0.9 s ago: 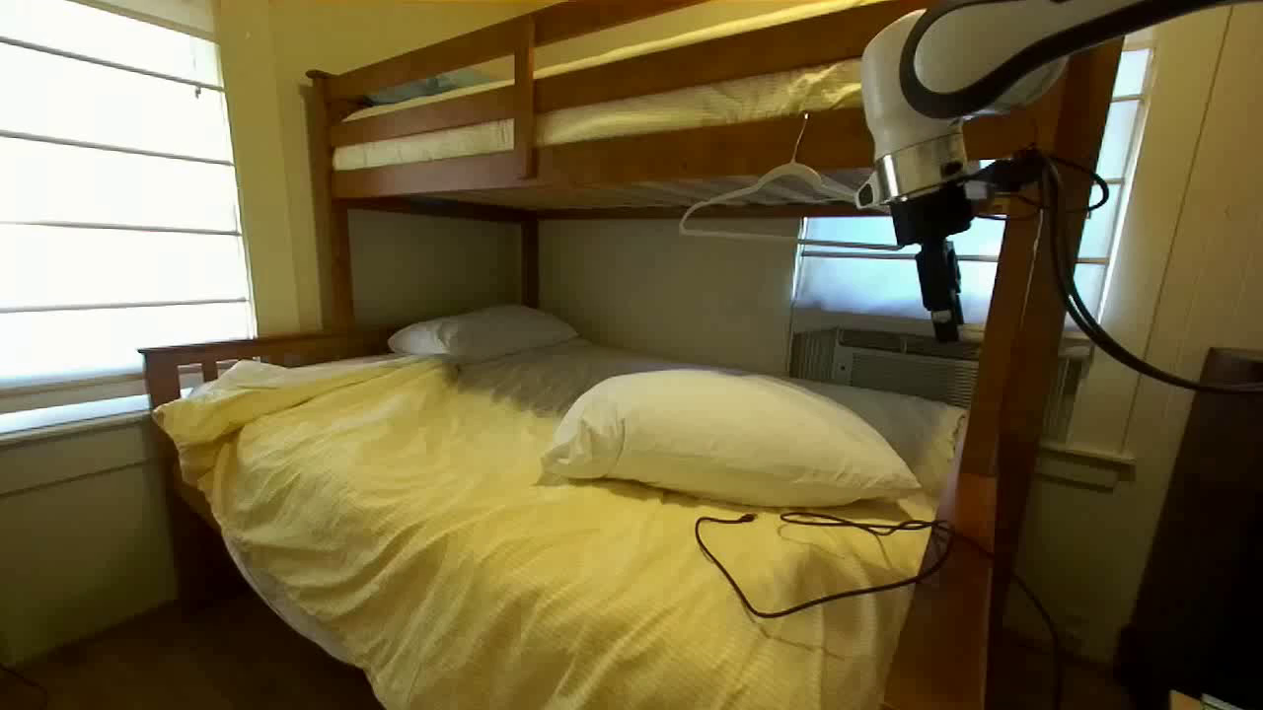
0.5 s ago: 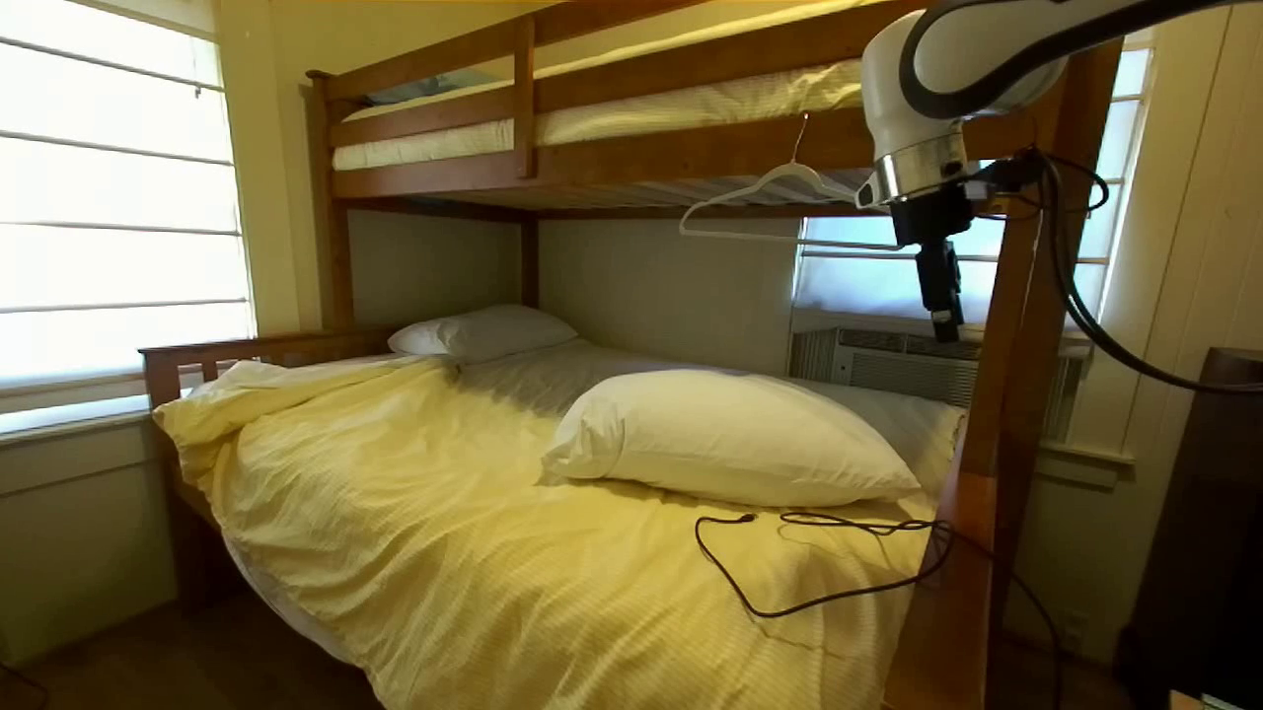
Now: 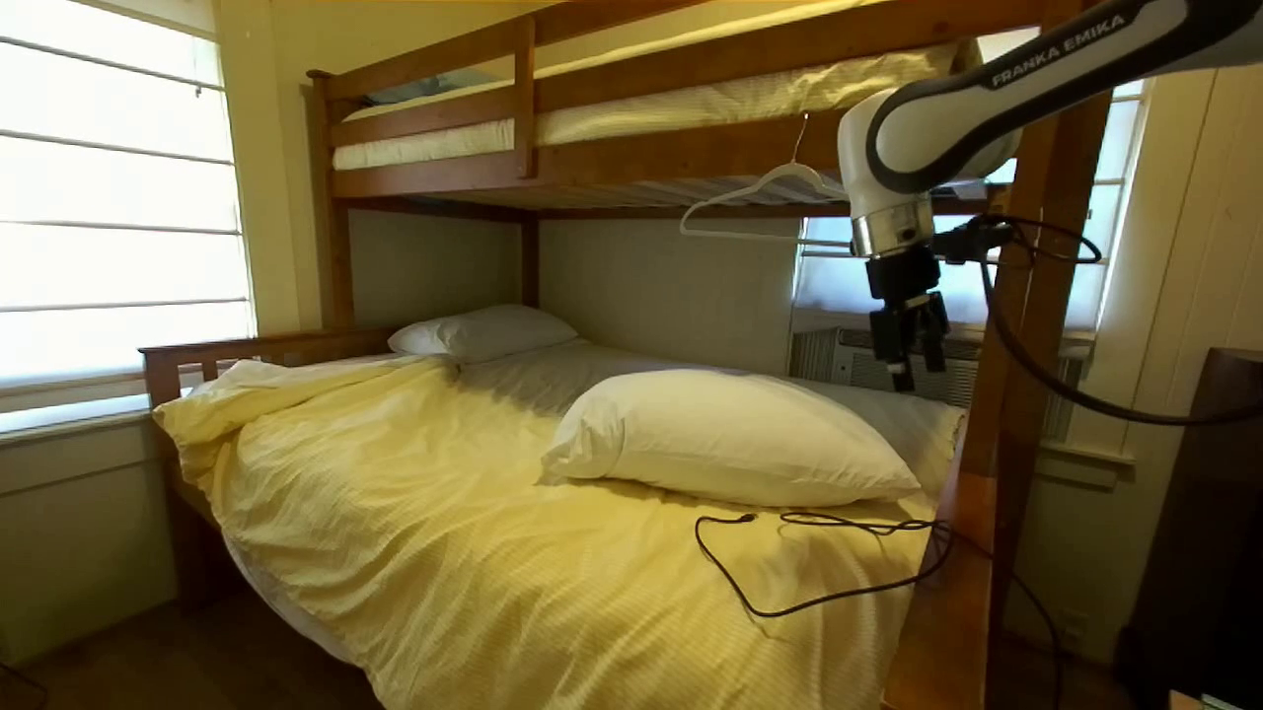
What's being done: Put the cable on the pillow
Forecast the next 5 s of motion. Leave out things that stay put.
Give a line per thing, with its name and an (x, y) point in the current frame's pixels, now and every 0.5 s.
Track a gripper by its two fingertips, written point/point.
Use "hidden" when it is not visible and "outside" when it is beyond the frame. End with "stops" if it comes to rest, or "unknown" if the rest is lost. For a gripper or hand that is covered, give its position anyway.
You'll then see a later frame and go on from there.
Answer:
black cable: (868, 560) (868, 560) (868, 560) (868, 560) (868, 560) (868, 560) (868, 560) (856, 510) (833, 406) (819, 384) (727, 251)
gripper: (937, 372)/(907, 391) (929, 438)/(883, 459) (933, 448)/(886, 470) (944, 489)/(893, 511) (939, 519)/(911, 531) (932, 524)/(921, 528) (929, 525)/(924, 527) (869, 442)/(863, 443) (840, 323)/(835, 323) (817, 297)/(812, 297) (760, 120)/(755, 119)

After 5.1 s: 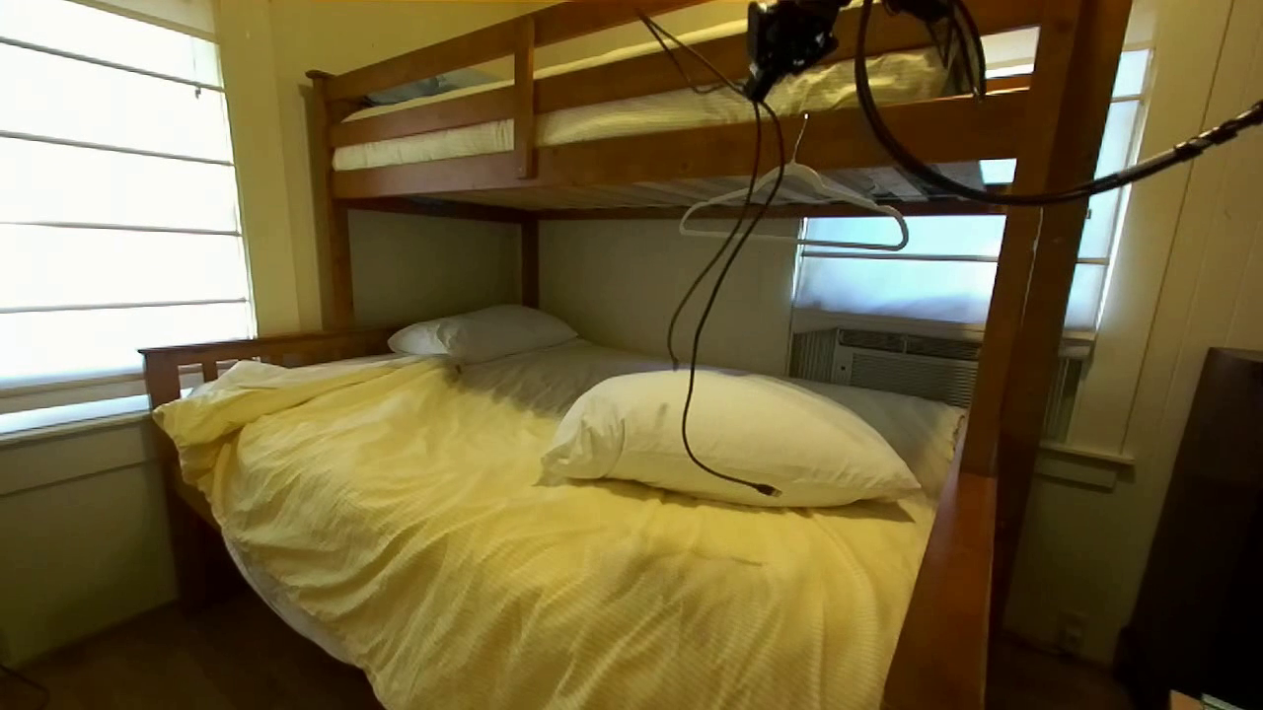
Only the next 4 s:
black cable: (714, 233) (682, 205) (665, 296) (717, 408) (761, 426) (814, 445) (824, 458) stops
gripper: (754, 95)/(749, 93) (704, 57)/(699, 56) (705, 224)/(701, 225) (764, 342)/(760, 343) (835, 361)/(831, 362) (895, 373)/(884, 376) (834, 336)/(796, 343) (830, 279)/(777, 284) (863, 242)/(814, 241)

